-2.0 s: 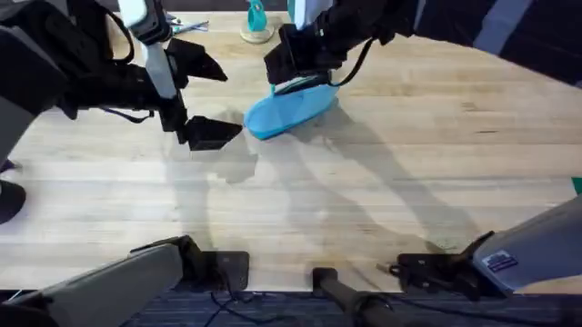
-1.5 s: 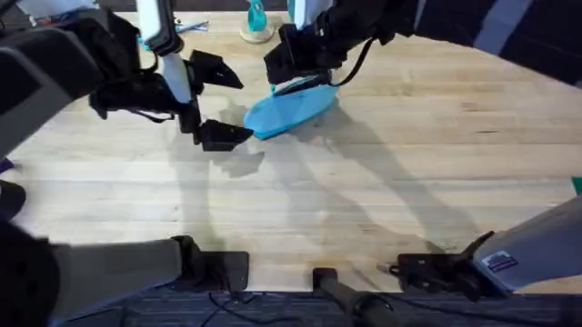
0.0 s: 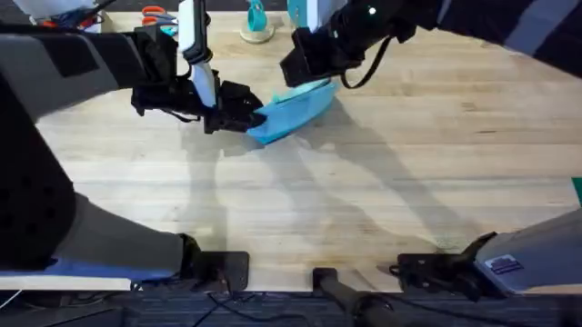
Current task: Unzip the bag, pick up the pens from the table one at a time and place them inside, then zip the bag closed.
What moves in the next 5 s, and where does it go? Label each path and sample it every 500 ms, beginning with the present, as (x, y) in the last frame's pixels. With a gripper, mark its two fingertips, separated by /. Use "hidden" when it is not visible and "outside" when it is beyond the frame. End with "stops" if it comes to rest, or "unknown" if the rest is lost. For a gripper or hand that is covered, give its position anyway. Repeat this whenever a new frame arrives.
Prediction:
robot's left gripper: (267, 115)/(267, 115) (267, 115)/(267, 115) (265, 99)/(270, 135) (248, 95)/(255, 134) (220, 96)/(232, 135) (209, 100)/(223, 138) stops
robot's right gripper: (292, 81)/(292, 81) (315, 72)/(315, 72) (295, 79)/(337, 65) (295, 79)/(337, 65) (259, 76)/(297, 57) (245, 87)/(282, 65) (249, 100)/(283, 80) (254, 103)/(288, 89) (265, 104)/(286, 96) (275, 99)/(275, 99) (273, 97)/(273, 97)

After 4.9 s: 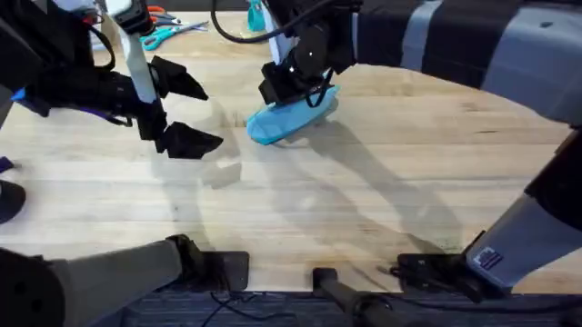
robot's left gripper: (208, 99)/(222, 136) (208, 98)/(222, 135) (211, 94)/(225, 132) (222, 88)/(231, 130) (236, 93)/(241, 132) (257, 91)/(260, 130) (262, 94)/(265, 127) (265, 111)/(266, 119) (265, 116)/(265, 116) stops
robot's right gripper: (274, 98)/(274, 98) (270, 84)/(270, 84) (269, 85)/(269, 85) (269, 85)/(269, 85) (269, 85)/(269, 85) (269, 85)/(269, 85) (269, 85)/(269, 85) (269, 85)/(269, 85) (269, 85)/(269, 85) (285, 89)/(285, 89) (321, 71)/(321, 71)

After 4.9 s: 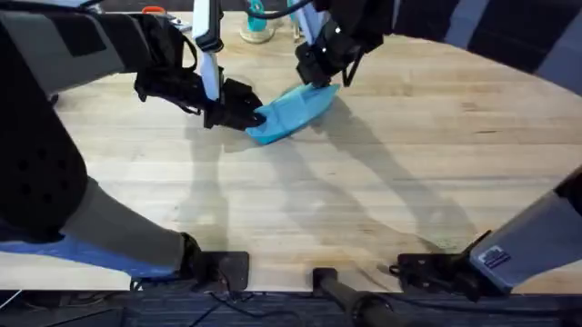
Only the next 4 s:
robot's left gripper: (266, 116)/(266, 116) (268, 115)/(268, 115) (269, 118)/(269, 118) (268, 119)/(268, 119) (268, 119)/(268, 119) (267, 106)/(269, 133) (267, 106)/(270, 140) (240, 85)/(255, 122) (185, 70)/(231, 98)
robot's right gripper: (315, 74)/(315, 74) (346, 61)/(346, 61) (357, 77)/(357, 77) (359, 83)/(359, 83) (358, 30)/(401, 28) (371, 25)/(419, 21) (372, 30)/(420, 23) (383, 31)/(433, 17) (405, 44)/(460, 24)

